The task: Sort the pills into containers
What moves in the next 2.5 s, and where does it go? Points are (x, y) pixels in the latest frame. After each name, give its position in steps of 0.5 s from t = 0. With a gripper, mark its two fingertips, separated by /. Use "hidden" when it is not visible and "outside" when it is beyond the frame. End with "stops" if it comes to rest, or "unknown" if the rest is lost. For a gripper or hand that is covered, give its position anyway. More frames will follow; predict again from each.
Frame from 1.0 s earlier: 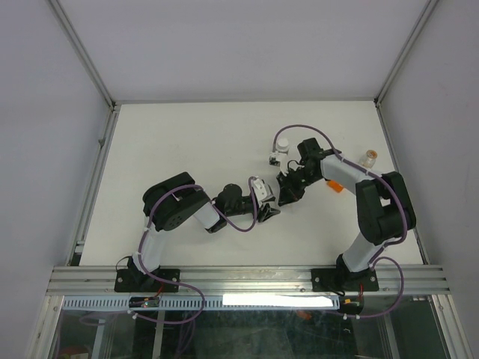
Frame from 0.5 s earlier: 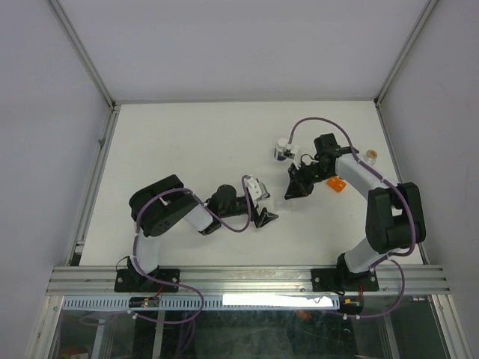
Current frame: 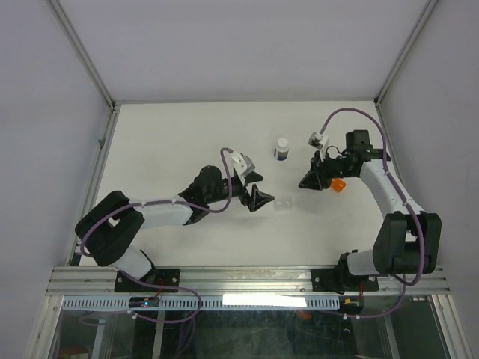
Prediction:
robot's left gripper: (263, 178)/(274, 197) (234, 145)/(249, 162) (211, 111)/(230, 127) (196, 114)/(219, 129) (197, 115)/(220, 131) (198, 118)/(221, 133)
robot's right gripper: (299, 185)/(301, 183) (317, 162)/(326, 150) (326, 125)/(346, 108) (330, 111)/(351, 102) (333, 106)/(355, 99) (334, 105)/(356, 97)

